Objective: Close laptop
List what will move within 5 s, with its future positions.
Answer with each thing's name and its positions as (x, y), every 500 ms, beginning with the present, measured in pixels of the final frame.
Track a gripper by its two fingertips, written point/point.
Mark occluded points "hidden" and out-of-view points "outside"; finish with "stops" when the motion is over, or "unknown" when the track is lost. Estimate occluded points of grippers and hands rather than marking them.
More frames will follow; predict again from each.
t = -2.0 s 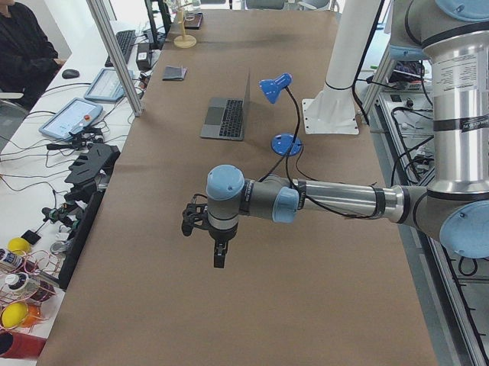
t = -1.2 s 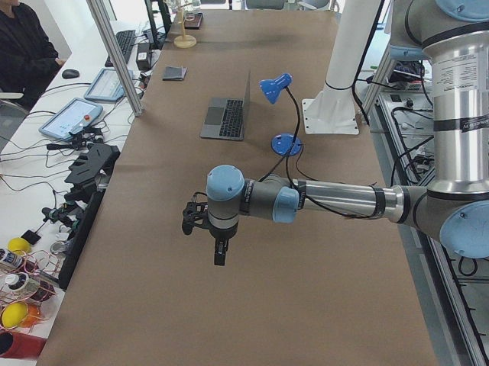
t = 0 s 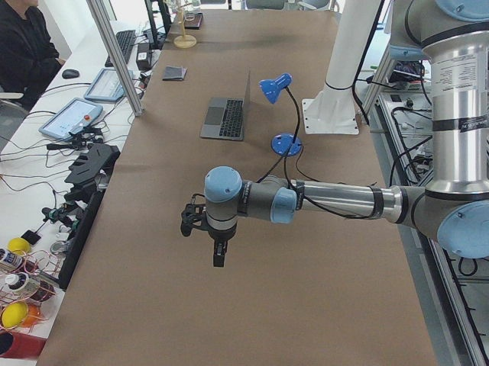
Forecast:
left gripper: (219, 267)/(219, 265) (218, 269)/(218, 266) (212, 265)/(212, 263) (188, 249)/(190, 246) (183, 196)/(185, 194) (200, 166)/(202, 165) (216, 142)/(219, 141) (226, 134)/(229, 133) (237, 125)/(239, 124) (240, 121)/(242, 121) (243, 118)/(245, 117)
right gripper: outside outside outside (224, 11)/(225, 11) (217, 19)/(219, 19) (236, 32)/(237, 31) (254, 44)/(255, 43) (264, 56)/(266, 56) (275, 68)/(277, 68) (268, 72)/(271, 72) (260, 74)/(262, 74)

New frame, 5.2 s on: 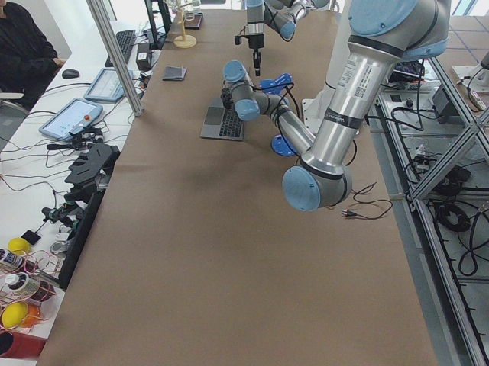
left gripper: (244, 117)/(246, 116) (235, 115)/(237, 114) (227, 113)/(229, 112) (220, 115)/(222, 115) (216, 123)/(219, 122) (212, 131)/(215, 130) (202, 134)/(204, 133) (189, 136)/(191, 135) (179, 145)/(180, 144) (191, 208)/(192, 207) (196, 237)/(196, 235)
right gripper: (257, 75)/(259, 75) (248, 78)/(250, 78) (239, 81)/(241, 81) (230, 84)/(233, 84) (224, 89)/(226, 89) (217, 94)/(219, 94) (210, 80)/(212, 80) (204, 63)/(206, 62) (200, 44)/(202, 44) (217, 21)/(218, 21) outside

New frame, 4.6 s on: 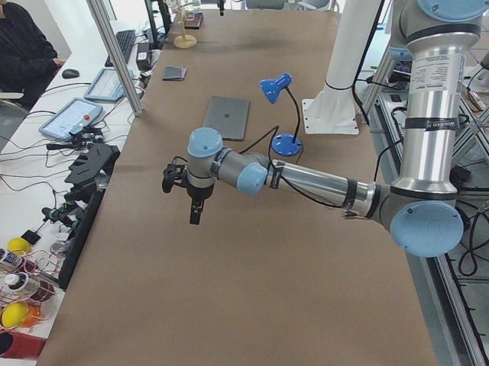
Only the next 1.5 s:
left gripper: (194, 224)/(195, 223) (196, 241)/(197, 239) (199, 258)/(199, 255) (200, 268)/(200, 265)

